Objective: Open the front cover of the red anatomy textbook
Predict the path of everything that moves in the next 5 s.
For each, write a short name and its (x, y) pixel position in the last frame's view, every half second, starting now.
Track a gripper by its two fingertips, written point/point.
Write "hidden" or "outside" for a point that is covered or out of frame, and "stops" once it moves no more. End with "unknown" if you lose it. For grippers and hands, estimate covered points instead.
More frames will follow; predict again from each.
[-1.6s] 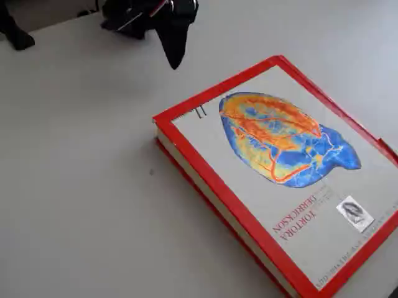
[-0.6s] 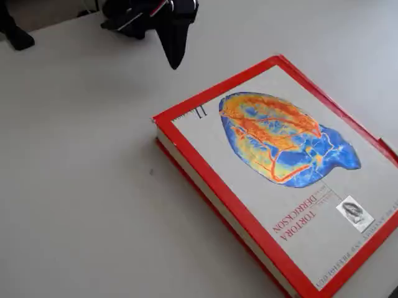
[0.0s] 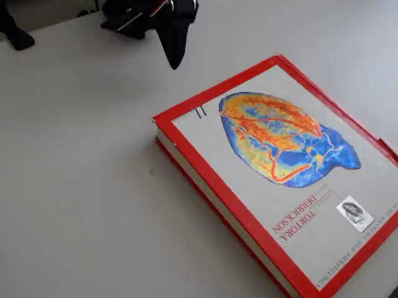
red anatomy textbook front cover: (286, 166) (286, 166) (286, 166) (286, 166) (286, 166) (287, 165) (288, 163) (290, 161) (304, 139) (319, 117) (332, 98)
black robot gripper: (173, 68)/(176, 68) (175, 71)/(183, 70) (176, 73)/(190, 72) (177, 76)/(197, 73) (174, 98)/(194, 104) (171, 106)/(191, 116) (168, 104)/(188, 115) (165, 103)/(185, 114) (184, 72)/(208, 76) (202, 40)/(231, 37) outside

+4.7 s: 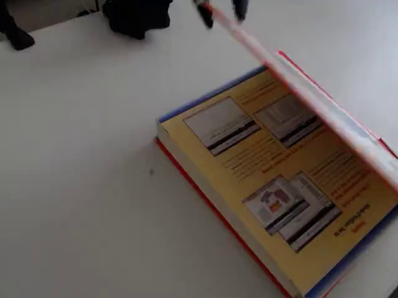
red anatomy textbook front cover: (325, 108) (336, 91) (348, 73) (359, 56) (362, 73) (364, 87) stops
black robot gripper: (210, 28)/(241, 22) outside outside outside outside outside outside outside outside (177, 59)/(180, 59) (178, 59)/(181, 59)

